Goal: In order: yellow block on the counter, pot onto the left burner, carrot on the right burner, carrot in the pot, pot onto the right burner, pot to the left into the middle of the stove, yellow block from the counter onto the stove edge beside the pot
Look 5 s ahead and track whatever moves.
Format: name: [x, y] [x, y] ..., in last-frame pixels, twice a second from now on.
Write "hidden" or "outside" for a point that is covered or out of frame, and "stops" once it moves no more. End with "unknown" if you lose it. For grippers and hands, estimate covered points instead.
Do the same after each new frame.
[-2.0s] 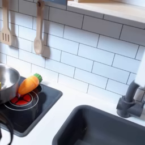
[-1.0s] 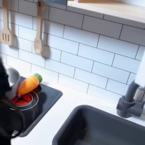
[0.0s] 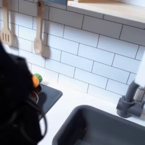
gripper: outside outside [36, 130] [36, 131] [36, 131] [36, 131] [38, 130] [45, 134] [34, 135] outside [45, 124]

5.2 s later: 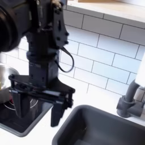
gripper: [40, 113] [37, 109] [37, 109] [37, 109] [37, 109] [37, 109] [37, 109] [37, 109] [29, 98] [36, 81] [27, 78]

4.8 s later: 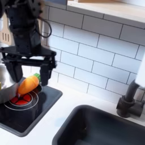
gripper: [33, 75] [19, 82] [13, 81] [8, 76] [1, 74] outside outside outside outside outside outside

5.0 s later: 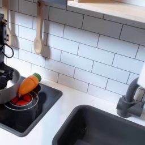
yellow block: hidden [1, 85] [5, 85] [8, 85] [14, 79] [22, 69] [29, 80] [30, 90] [27, 101] [25, 106] [25, 106]
steel pot: [8, 84] [10, 85] [10, 85] [11, 85] stops
orange toy carrot: [30, 84] [32, 85] [32, 85] [32, 85] [32, 85] [33, 85] [33, 85] [33, 85] hidden hidden [33, 85]
gripper: outside outside [5, 77] [7, 80] [13, 69] [21, 59] [28, 70] [29, 82] [25, 96] [25, 100] [24, 101]

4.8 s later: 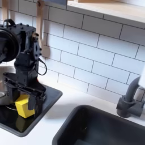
yellow block: [25, 106] [25, 107] [28, 107] [28, 107] [28, 107] [28, 107] [28, 107] [27, 107] [29, 106] [36, 108] [46, 115]
gripper: [24, 100] [23, 102] [26, 98] [29, 95] [29, 99] [27, 103] [26, 108] [25, 109] [26, 107] [37, 108] [44, 116]

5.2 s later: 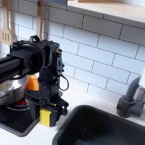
yellow block: [47, 115] [48, 116] [49, 116] stops
gripper: [46, 117] [45, 119] [43, 112] [39, 93] [33, 86] [25, 80] [23, 77] [11, 75] [6, 74] [4, 86] outside

